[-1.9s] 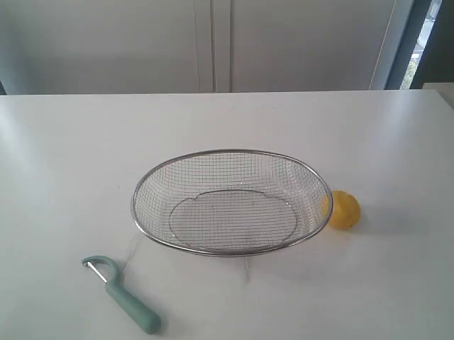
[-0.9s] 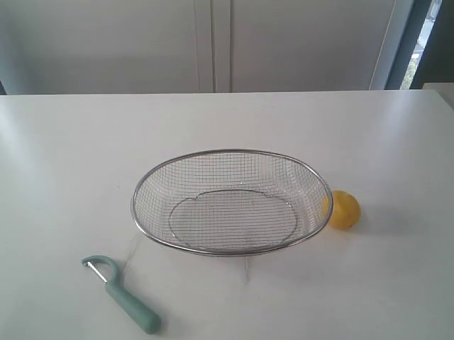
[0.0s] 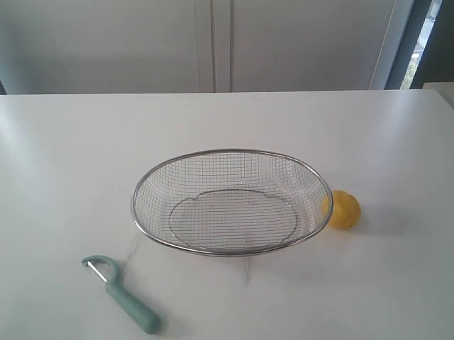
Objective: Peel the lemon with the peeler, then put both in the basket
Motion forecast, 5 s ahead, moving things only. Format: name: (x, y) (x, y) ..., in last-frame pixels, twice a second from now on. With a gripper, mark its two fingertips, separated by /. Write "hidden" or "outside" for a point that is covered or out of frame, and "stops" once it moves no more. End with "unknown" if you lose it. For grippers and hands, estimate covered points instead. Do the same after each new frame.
robot's right gripper: outside outside outside outside outside outside outside outside (442, 197)/(442, 197) (387, 188)/(387, 188) (302, 181)/(302, 181)

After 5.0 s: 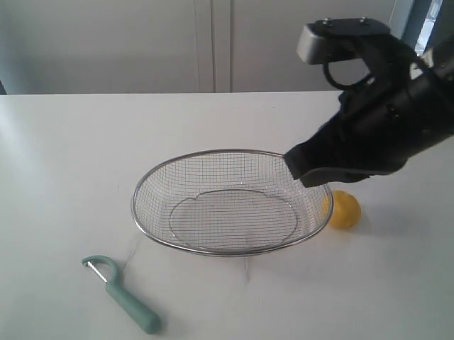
robot's right gripper: (302, 181)/(302, 181) (202, 176)/(202, 175) (95, 215)/(95, 215) (114, 275)/(114, 275) (110, 289)/(110, 289) (106, 312)/(126, 292) (99, 315)/(128, 285) (113, 322)/(141, 292) (116, 328)/(143, 298) stops

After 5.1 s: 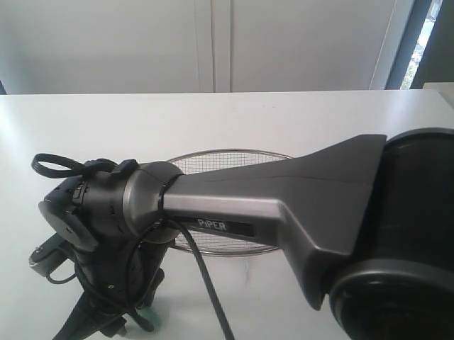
teal peeler: (123, 295) (120, 299) (99, 264) (122, 237) (208, 203) (315, 197) (408, 183) (445, 127) (444, 124) stops
robot's right gripper: (117, 331)/(144, 301) (124, 328)/(140, 310) (106, 293)/(123, 275) (121, 266)/(137, 247) (212, 235)/(228, 219) (317, 232)/(335, 218) (422, 239)/(446, 227) outside outside stops

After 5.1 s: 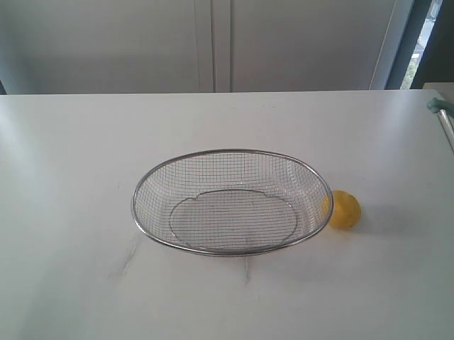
robot's left gripper: outside outside outside outside outside/(0, 25) (47, 47)/(50, 48) outside (75, 135)/(76, 137) (212, 148)/(213, 150) (334, 174)/(335, 177) (367, 195)/(368, 205)

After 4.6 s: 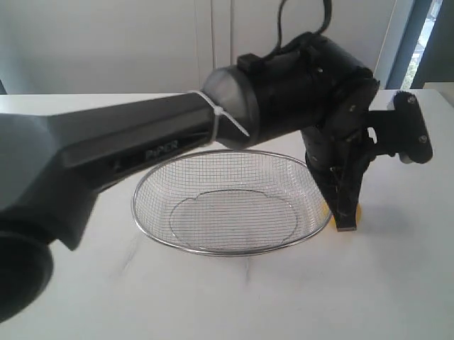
yellow lemon: (341, 210) (341, 210) (341, 210) (341, 210) (341, 210) (341, 210) (341, 210) (344, 206) (350, 197) (356, 188) (328, 179)
oval wire mesh basket: (232, 203) (232, 203) (232, 203) (231, 202) (230, 202) (226, 200) (223, 199) stops
robot's left gripper: (341, 182)/(342, 185) (370, 186)/(371, 213) (389, 154)/(395, 225) (360, 166)/(374, 229) (351, 172)/(359, 234) (349, 172)/(357, 235) (345, 181)/(352, 242) (345, 195)/(348, 239) (355, 199)/(358, 245) (358, 174)/(370, 222) (333, 149)/(347, 198)

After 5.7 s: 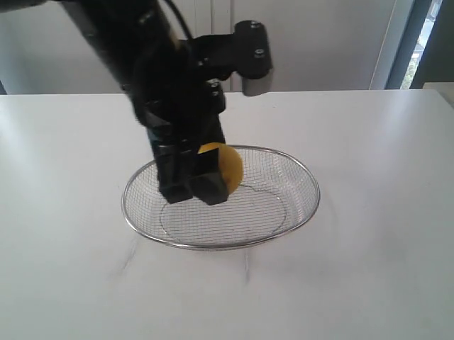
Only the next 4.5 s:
teal peeler: hidden hidden (294, 181) (225, 184) (227, 194) (210, 203) (208, 203) (207, 203) (205, 203) (203, 197)
yellow lemon: (217, 169) (127, 220) (123, 227) (152, 219) (154, 214) (153, 213) (153, 209) (152, 205) (152, 200) (152, 199)
robot's left gripper: (218, 151)/(227, 200) (130, 193)/(134, 253) (122, 202)/(129, 266) (148, 198)/(167, 253) (149, 193)/(170, 246) (148, 192)/(172, 242) (148, 186)/(174, 234) (146, 183)/(174, 228) (146, 181)/(175, 225) (146, 179)/(175, 224)
robot's right gripper: outside outside (308, 222)/(324, 208) (238, 234)/(253, 218) (240, 235)/(256, 218) (225, 246)/(242, 227) (220, 247)/(237, 229) (218, 248)/(236, 230) (218, 249)/(235, 231) (216, 245)/(234, 227)

